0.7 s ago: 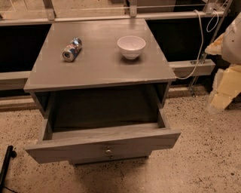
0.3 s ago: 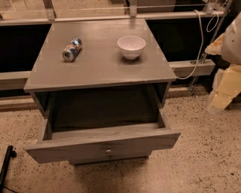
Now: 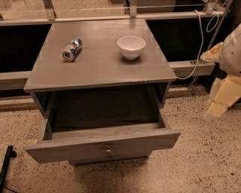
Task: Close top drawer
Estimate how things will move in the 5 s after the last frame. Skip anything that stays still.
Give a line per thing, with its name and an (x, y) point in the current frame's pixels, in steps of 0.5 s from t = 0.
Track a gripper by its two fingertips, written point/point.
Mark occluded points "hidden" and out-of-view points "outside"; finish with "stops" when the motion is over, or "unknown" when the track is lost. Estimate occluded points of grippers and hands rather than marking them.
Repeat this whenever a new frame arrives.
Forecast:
gray wooden drawer: (105, 121) (105, 121) (105, 121) (105, 121) (105, 121) (105, 121) (105, 121) (105, 121) (105, 121) (105, 116) (104, 111)
robot gripper: (201, 57)/(208, 118) (184, 85)/(189, 146) (167, 120)/(172, 171) (155, 153)/(159, 184) (151, 172)/(152, 178) (139, 172)/(140, 178) (127, 168)/(127, 173) (118, 161)/(119, 165) (114, 153)/(114, 157) (113, 151)/(114, 154) (112, 145)/(112, 149)

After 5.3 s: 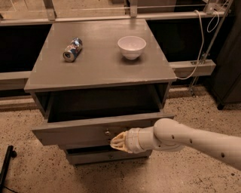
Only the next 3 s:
gray wooden drawer: (104, 107) (104, 107) (104, 106) (104, 102) (104, 99) (104, 97) (104, 95)
robot gripper: (111, 142)/(111, 146) (112, 140)/(113, 143) (117, 134)/(117, 137) (118, 130)/(118, 133) (118, 126)/(118, 129) (118, 123)/(118, 126) (117, 119)/(118, 122)

